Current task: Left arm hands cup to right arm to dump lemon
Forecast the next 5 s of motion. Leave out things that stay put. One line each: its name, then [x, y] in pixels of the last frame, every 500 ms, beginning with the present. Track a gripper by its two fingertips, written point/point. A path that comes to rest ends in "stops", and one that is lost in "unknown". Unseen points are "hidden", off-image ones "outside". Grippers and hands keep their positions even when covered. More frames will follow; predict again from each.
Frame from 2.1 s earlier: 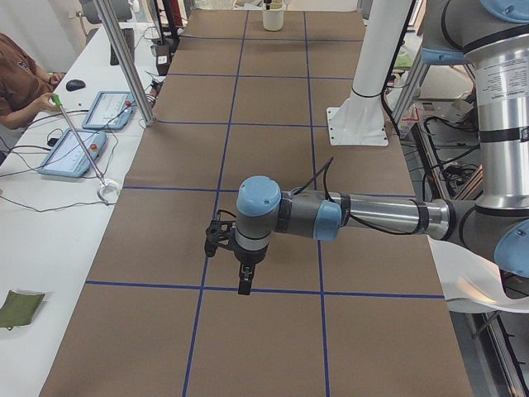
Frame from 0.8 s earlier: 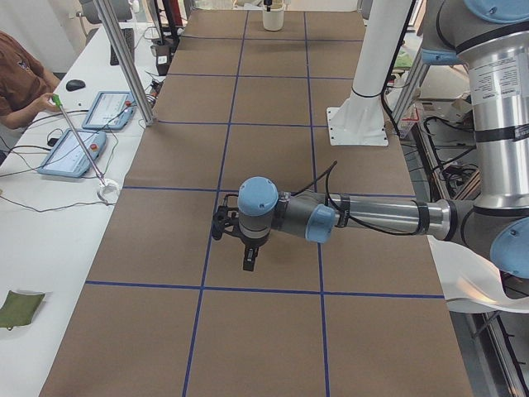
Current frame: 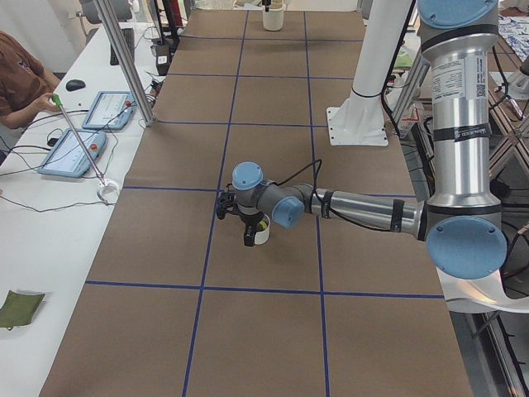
white mug: [259, 230] [259, 230] [255, 187] [251, 139] [247, 104] [245, 86] [241, 80] [236, 77] [232, 74] stops
robot's left gripper: [251, 244]/[256, 221] [252, 242]/[256, 226] [251, 214]/[251, 213] [244, 150]/[243, 149] [253, 102]/[252, 101] [250, 85]/[250, 85] [244, 82]/[244, 81] [239, 78]/[239, 78] [236, 74]/[235, 73] [236, 72]/[236, 72] [239, 70]/[238, 69]
robot's right gripper: [267, 13]/[264, 7] [267, 13]/[264, 7] [267, 13]/[264, 7] [269, 15]/[265, 11] [266, 15]/[261, 14] [256, 15]/[248, 14] [247, 28]/[239, 24] [251, 51]/[243, 46] [255, 68]/[247, 60] [259, 74]/[252, 66] [260, 75]/[254, 66]

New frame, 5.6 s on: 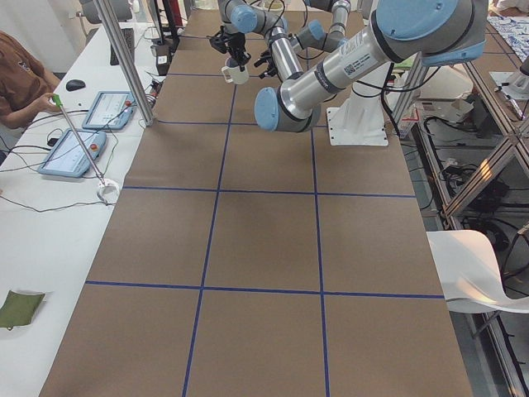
white mug: [237, 72] [241, 72] [244, 72] [248, 72] [251, 72] [252, 72] [253, 62] [255, 50] [257, 37] hidden hidden
robot's left gripper: [243, 71]/[242, 71] [246, 72]/[245, 71] [250, 72]/[249, 71] [255, 71]/[254, 71] [259, 71]/[259, 71] [260, 71]/[259, 71] [263, 70]/[257, 67] [259, 58]/[247, 48] [252, 61]/[239, 50] [251, 65]/[238, 55] [251, 69]/[238, 59]
robot's right gripper: [260, 79]/[255, 68] [259, 80]/[254, 69] [258, 79]/[253, 68] [257, 80]/[253, 68] [257, 81]/[253, 69] [256, 81]/[253, 70] [256, 81]/[253, 71] [257, 76]/[253, 66] [256, 55]/[253, 47] [255, 32]/[254, 26] [255, 15]/[256, 12]

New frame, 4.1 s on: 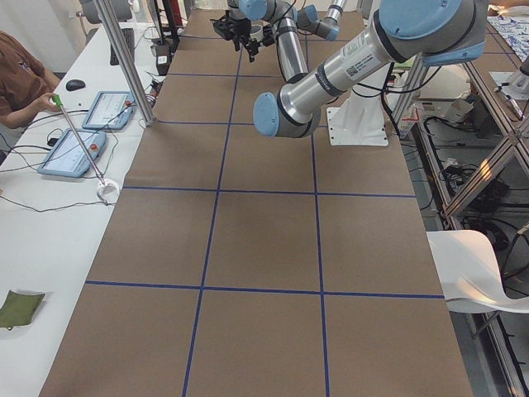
robot's left gripper: [252, 62]/[239, 52] [251, 67]/[238, 57] [251, 69]/[238, 59] [253, 70]/[240, 60] [252, 70]/[240, 60] [250, 71]/[238, 61] stops
robot's right gripper: [255, 48]/[253, 40] [254, 28]/[253, 22] [258, 11]/[259, 9] outside/[270, 2] outside outside outside outside outside outside outside

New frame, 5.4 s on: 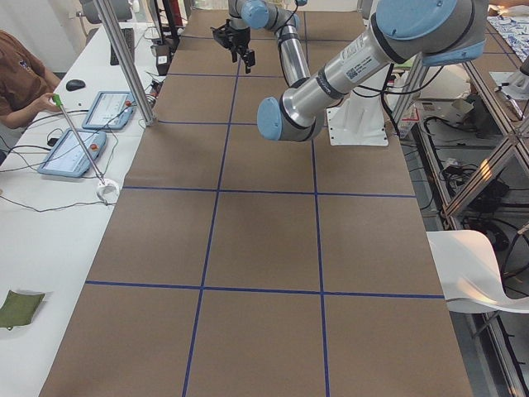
white mug: hidden hidden hidden hidden [231, 66] [235, 72] [239, 80] stops
robot's left gripper: [248, 74]/[236, 63] [247, 74]/[236, 63] [247, 74]/[237, 63] [246, 74]/[236, 62] [243, 75]/[235, 64] [245, 75]/[237, 63] [249, 77]/[241, 67] [249, 78]/[242, 70] [247, 81]/[241, 73] [246, 82]/[242, 76] [246, 81]/[244, 79]
robot's right gripper: outside outside [226, 5]/[231, 13] [227, 33]/[228, 33] [232, 69]/[232, 63] [242, 89]/[242, 79] stops

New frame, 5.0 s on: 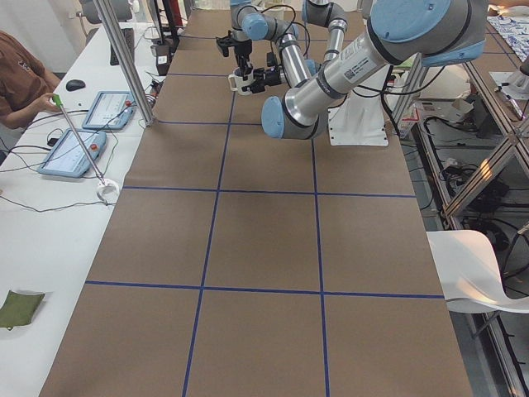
white mug: [242, 82] [240, 79] [238, 78] [243, 95] [248, 113] [251, 141] [253, 178] [256, 214] [257, 223] [257, 226] [257, 227]
robot's left gripper: [246, 81]/[244, 79] [246, 79]/[245, 79] [241, 74]/[241, 73] [236, 66]/[236, 65] [247, 103]/[246, 103] [250, 151]/[250, 151] [252, 196]/[253, 195] [253, 220]/[253, 219] [252, 227]/[253, 224] [240, 234]/[245, 212] [236, 252]/[241, 226]
robot's right gripper: [243, 91]/[243, 80] [243, 91]/[244, 79] [245, 94]/[246, 81] [250, 96]/[249, 83] [245, 81]/[243, 69] [240, 61]/[237, 50] [243, 37]/[238, 28] [247, 29]/[243, 21] [247, 28]/[243, 21] [251, 24]/[247, 16] [261, 14]/[259, 7]

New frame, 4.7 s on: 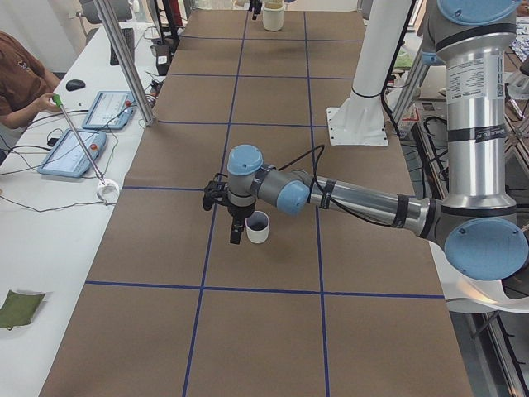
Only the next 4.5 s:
robot's left gripper: [236, 242]/[242, 218] [237, 255]/[242, 228] [241, 260]/[245, 233] [242, 265]/[245, 237] [242, 265]/[245, 238] [245, 268]/[248, 240] [245, 265]/[248, 237] [246, 254]/[249, 226] [241, 263]/[245, 236] [238, 272]/[242, 245]
robot's right gripper: [254, 21]/[250, 13] [264, 9]/[263, 3] [269, 8]/[270, 2] stops

